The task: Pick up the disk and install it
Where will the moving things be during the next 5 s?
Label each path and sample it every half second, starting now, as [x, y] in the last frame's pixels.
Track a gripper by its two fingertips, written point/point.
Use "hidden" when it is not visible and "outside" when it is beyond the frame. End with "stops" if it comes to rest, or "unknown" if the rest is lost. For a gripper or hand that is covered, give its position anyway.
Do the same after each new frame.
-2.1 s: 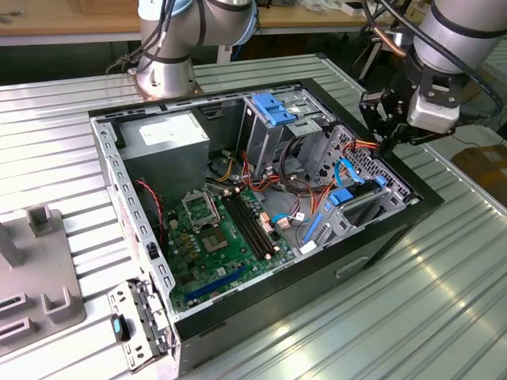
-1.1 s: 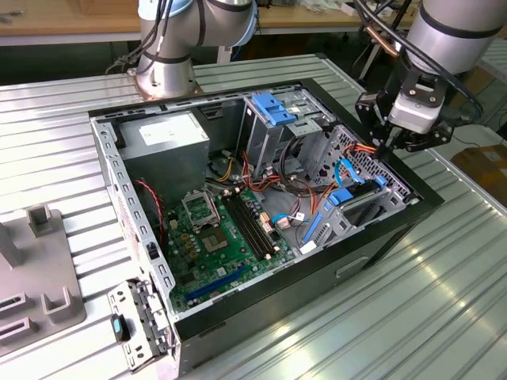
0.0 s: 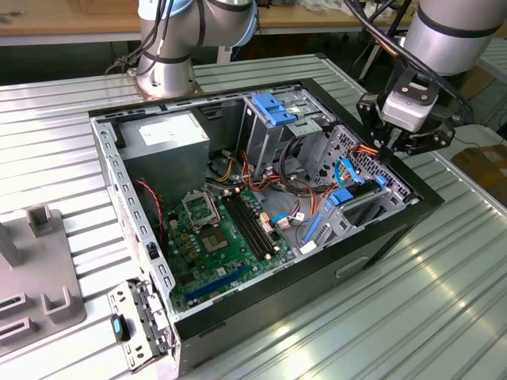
black SATA power connector: [381, 158] [383, 158] [385, 158] [386, 157] [387, 157] [388, 157] [389, 156] stops
gripper: [384, 156]/[389, 158] [384, 158]/[388, 160] [383, 159]/[388, 162] [381, 158]/[390, 163] [392, 153]/[400, 158] [392, 153]/[401, 158] [390, 152]/[399, 156] [393, 148]/[402, 152] [394, 147]/[403, 151] [390, 146]/[399, 149] [388, 147]/[397, 149]

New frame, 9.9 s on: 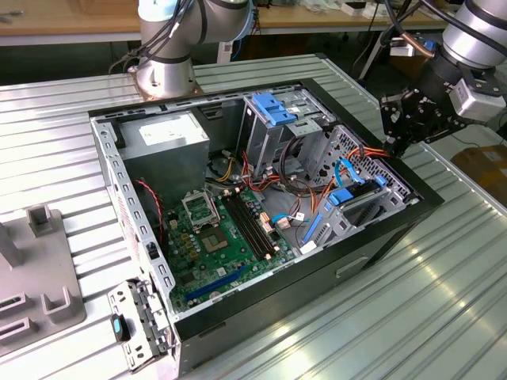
black SATA power connector: [391, 153] [392, 152] [392, 152] [393, 152] [393, 151] [392, 152] [385, 155] [381, 157] [381, 157] stops
gripper: [389, 149]/[398, 151] [391, 149]/[396, 150] [392, 150]/[395, 150] [392, 149]/[395, 150] [393, 147]/[397, 148] [391, 148]/[395, 148] [384, 151]/[387, 151] [383, 151]/[387, 152] stops

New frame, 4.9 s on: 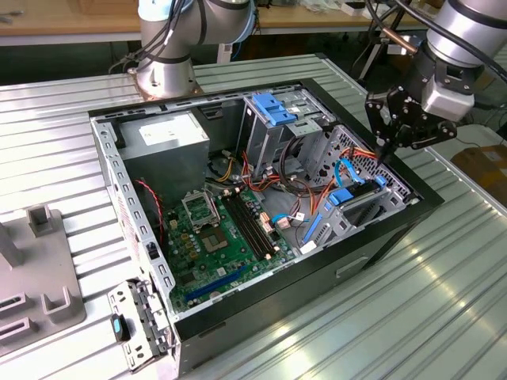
black SATA power connector: [379, 160] [378, 161] [377, 163] [376, 164] [375, 165] [374, 166] [373, 167] [372, 168] [370, 169] [366, 170] [366, 172]
gripper: [382, 154]/[386, 155] [382, 154]/[386, 156] [379, 156]/[383, 158] [378, 158]/[382, 160] [378, 159]/[382, 161] [379, 161]/[382, 163] [379, 162]/[382, 164] [379, 163]/[382, 165] [377, 165]/[380, 167] [371, 164]/[374, 167] [374, 168]/[377, 171]

